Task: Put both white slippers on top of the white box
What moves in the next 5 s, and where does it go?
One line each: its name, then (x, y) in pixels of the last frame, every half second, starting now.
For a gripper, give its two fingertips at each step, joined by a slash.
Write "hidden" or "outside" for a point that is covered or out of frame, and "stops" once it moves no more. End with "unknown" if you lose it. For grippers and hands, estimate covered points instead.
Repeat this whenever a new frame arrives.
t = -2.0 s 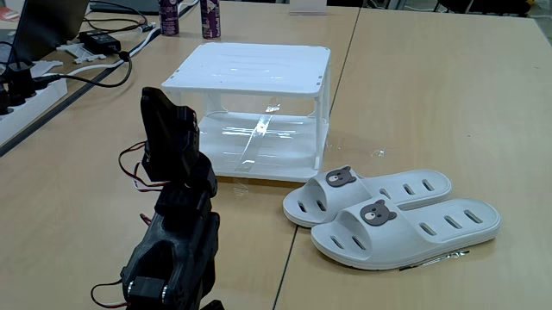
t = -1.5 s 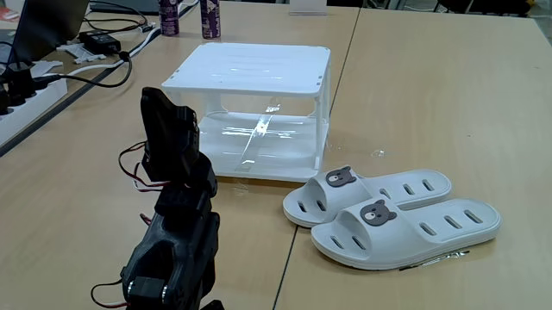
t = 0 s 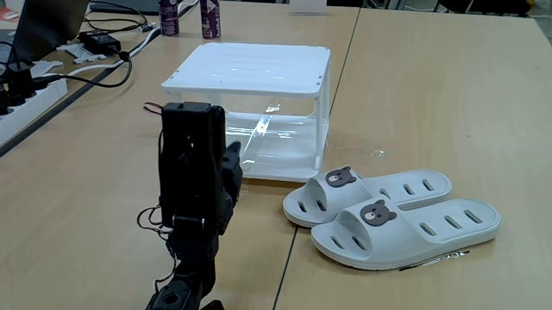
white slipper with bear: (367, 195) (367, 195) (367, 195) (373, 191) (381, 188) (413, 166) (432, 58) (319, 15) (169, 9) (186, 20) (207, 37)
gripper: (240, 144)/(240, 144) (297, 174)/(297, 174) (332, 169)/(329, 183) (359, 161)/(356, 178) (365, 160)/(365, 162) (397, 146)/(397, 146) (422, 16)/(422, 17) outside outside outside (205, 7)/(205, 8)

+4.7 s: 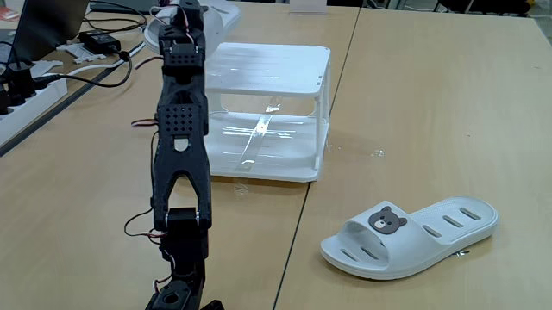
white slipper with bear: (193, 25) (213, 45) (216, 58) stops
gripper: outside (208, 13)/(208, 15) (211, 33)/(208, 48) (210, 26)/(206, 48) outside/(200, 17) outside outside (239, 58)/(239, 58) (262, 164)/(262, 164) (335, 193)/(335, 193) (349, 226)/(349, 226)

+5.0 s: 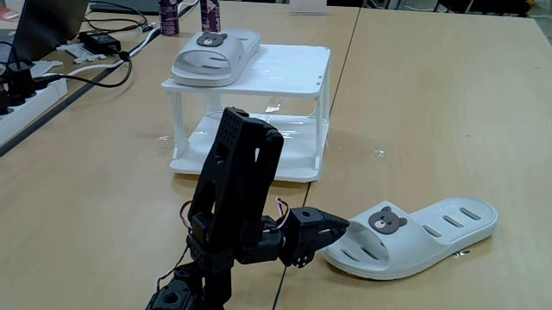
white slipper with bear: (409, 239) (409, 239) (409, 239) (406, 239) (435, 200) (464, 133) (459, 77) (438, 31) (362, 18) (273, 14) (287, 43)
gripper: (349, 226)/(349, 226) (372, 205)/(366, 222) (402, 210)/(398, 226) (402, 211)/(401, 212) (428, 187)/(428, 187) (472, 78)/(471, 79) (474, 32)/(474, 32) outside outside outside (282, 9)/(282, 9)

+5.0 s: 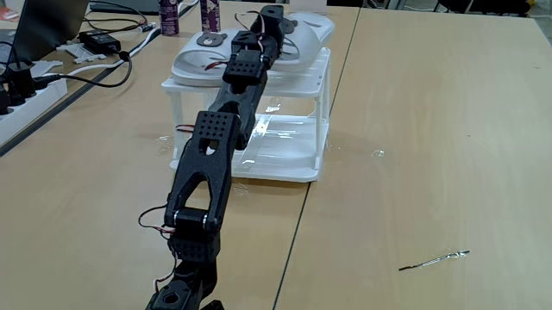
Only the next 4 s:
white slipper with bear: (287, 43) (287, 49) (287, 56) (286, 61) stops
gripper: (282, 9)/(282, 9) (283, 13)/(283, 13) (285, 26)/(281, 43) (282, 26)/(278, 44) (273, 7)/(268, 27) outside outside outside (169, 51)/(169, 51)

